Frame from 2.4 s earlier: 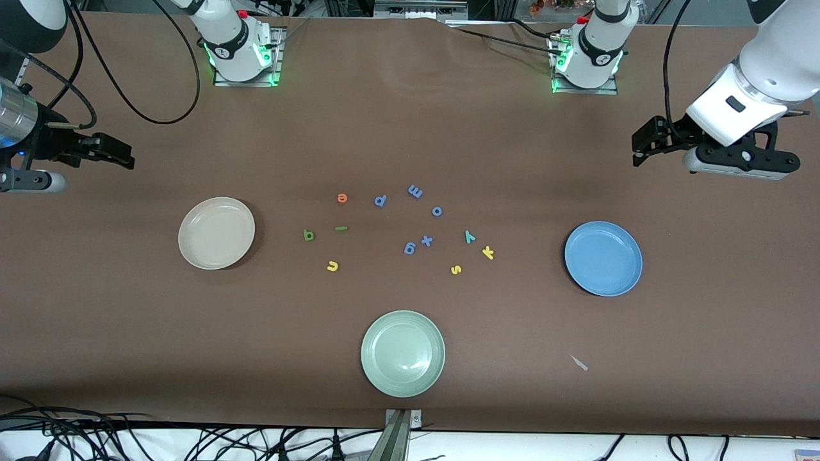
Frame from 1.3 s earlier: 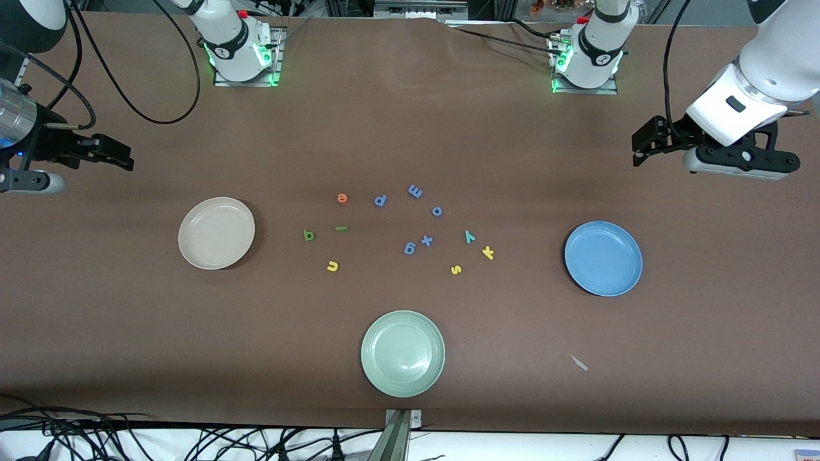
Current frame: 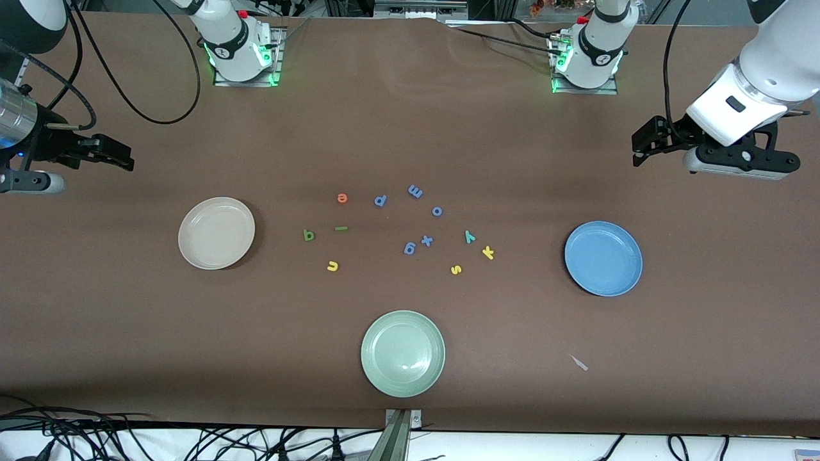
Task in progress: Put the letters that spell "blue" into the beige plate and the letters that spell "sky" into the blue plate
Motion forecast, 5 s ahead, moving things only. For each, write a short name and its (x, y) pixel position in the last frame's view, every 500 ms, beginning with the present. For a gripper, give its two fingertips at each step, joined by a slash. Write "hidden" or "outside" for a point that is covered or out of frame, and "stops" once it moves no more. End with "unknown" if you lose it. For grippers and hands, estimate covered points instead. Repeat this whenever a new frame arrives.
robot's right gripper: (81, 165)/(130, 167) (82, 165)/(131, 167) (82, 165)/(131, 167) (82, 165)/(131, 167) (83, 166)/(131, 167) (83, 165)/(131, 167) (83, 165)/(132, 167) (83, 165)/(132, 167) (83, 165)/(132, 167) (90, 171)/(138, 172) (148, 204)/(194, 200)

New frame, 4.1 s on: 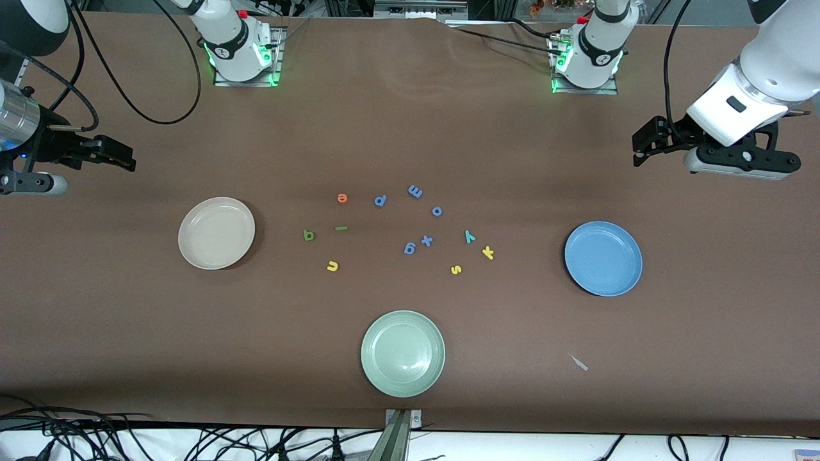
green letter b: (309, 236) (309, 236) (309, 236) (309, 236) (309, 236) (309, 236) (309, 236) (309, 236) (309, 236) (308, 236) (272, 239)
robot's left gripper: (636, 162)/(688, 168) (636, 162)/(688, 168) (636, 162)/(688, 168) (636, 162)/(688, 168) (636, 162)/(688, 168) (626, 169)/(676, 176) (573, 221)/(613, 228) (518, 259)/(554, 255) (489, 267)/(520, 253) (477, 266)/(501, 245) (476, 262)/(500, 241)
robot's right gripper: (83, 166)/(132, 167) (98, 176)/(146, 176) (166, 216)/(210, 211) (233, 256)/(272, 248) (271, 265)/(307, 260) (288, 254)/(322, 250) (291, 240)/(323, 236) (294, 237)/(319, 234) (298, 238)/(317, 236) (303, 239)/(312, 237) (272, 243)/(282, 240)

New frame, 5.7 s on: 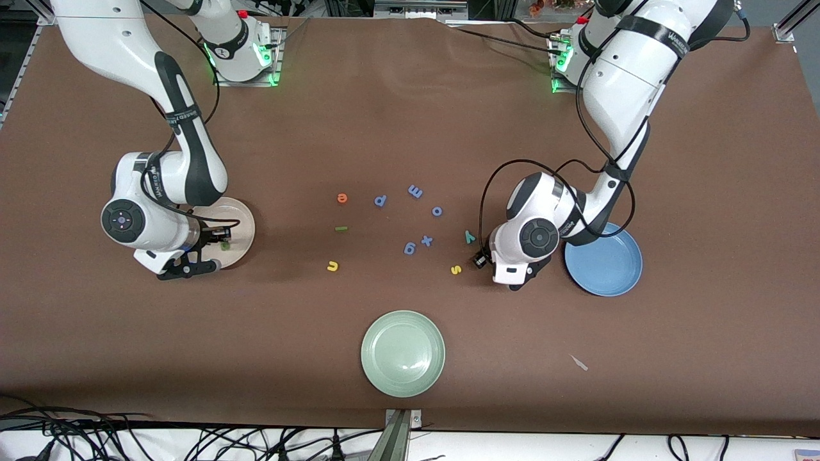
robot's left gripper: (478, 255)/(493, 241) (482, 253)/(488, 248) (513, 257)/(520, 252) (575, 255)/(583, 251) (593, 255)/(605, 251) (556, 262)/(590, 254) (498, 256)/(533, 263) (465, 240)/(491, 264) (457, 256)/(475, 283) (453, 260)/(466, 282) (452, 270)/(458, 279)
robot's right gripper: (210, 242)/(224, 240) (226, 246)/(260, 244) (274, 253)/(307, 258) (310, 256)/(342, 265) (313, 260)/(344, 269) (319, 261)/(342, 268) (328, 266)/(336, 268) (311, 266)/(320, 268) (251, 251)/(261, 251) (221, 240)/(231, 239) (212, 236)/(245, 233)

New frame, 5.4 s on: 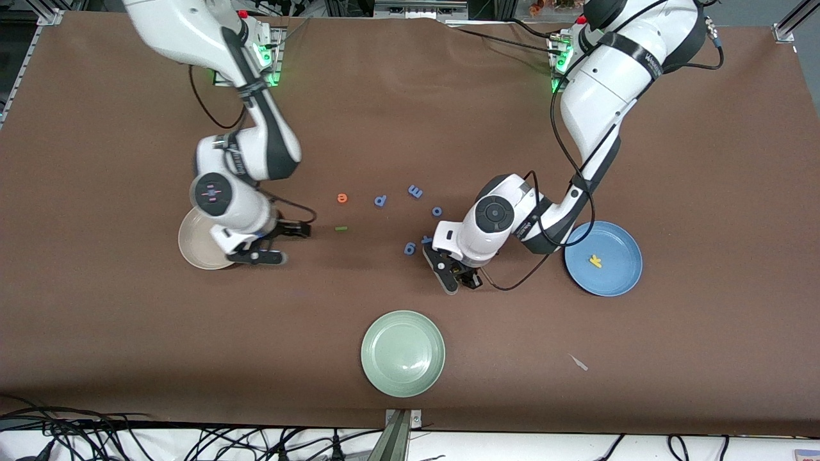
robot's left gripper: (454, 271)/(458, 278) (513, 261)/(518, 267) (581, 261)/(585, 267) (555, 249)/(573, 273) (486, 237)/(519, 250) (460, 247)/(494, 243) (453, 241)/(485, 234) (457, 240)/(481, 234) (459, 240)/(478, 235) (466, 242)/(475, 240) (516, 253)/(526, 252)
robot's right gripper: (265, 233)/(299, 235) (314, 231)/(347, 236) (327, 226)/(359, 231) (327, 227)/(358, 229) (331, 229)/(352, 230) (333, 229)/(350, 229) (334, 229)/(347, 229) (333, 228)/(346, 229) (296, 230)/(310, 230) (232, 233)/(246, 231) (215, 236)/(238, 234)

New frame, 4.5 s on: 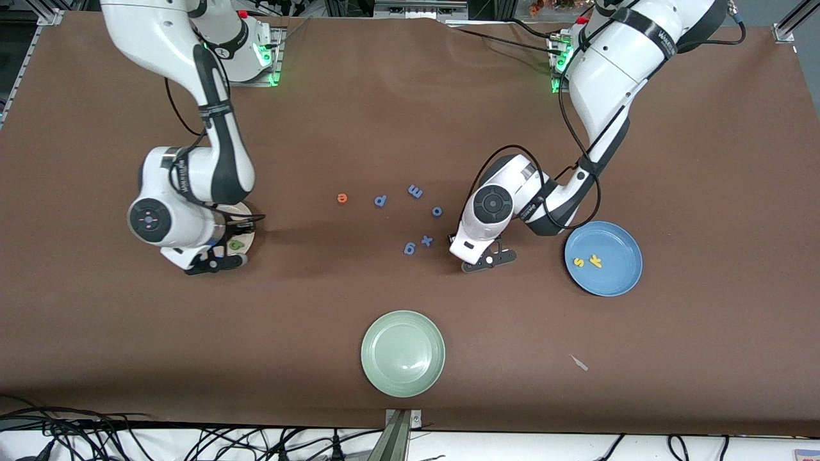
robot's left gripper: (466, 242)/(475, 240) (513, 253)/(523, 252) (573, 249)/(583, 250) (582, 248)/(607, 253) (584, 246)/(626, 255) (645, 217)/(698, 223) (673, 166)/(724, 167) (651, 165)/(700, 167) stops
robot's right gripper: (234, 233)/(247, 230) (215, 236)/(238, 234) (247, 230)/(281, 231) (289, 219)/(323, 222) (321, 202)/(353, 204) (325, 196)/(354, 197) (331, 198)/(349, 199) (334, 200)/(347, 201) (337, 200)/(346, 201) (326, 207)/(336, 207) (254, 223)/(264, 224)

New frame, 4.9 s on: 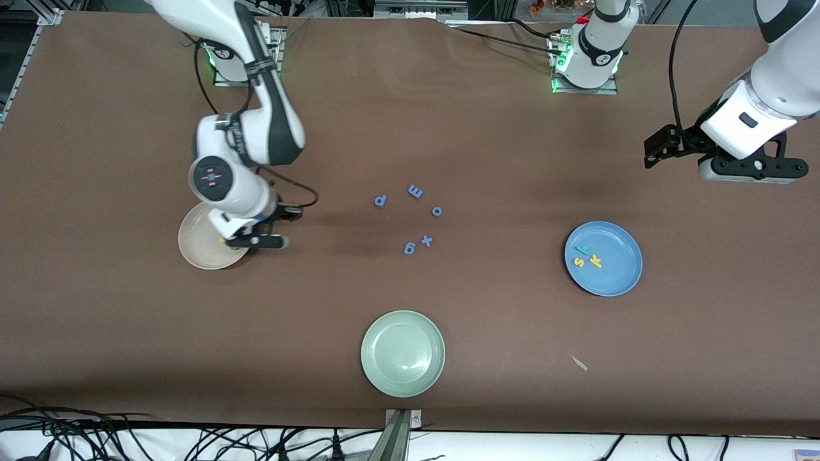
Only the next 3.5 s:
robot's right gripper: (277, 218)/(287, 219) (216, 231)/(226, 232) (211, 232)/(238, 233) (197, 220)/(235, 218) (167, 201)/(210, 197) (120, 179)/(167, 174) (73, 175)/(121, 173) (77, 177)/(125, 176)

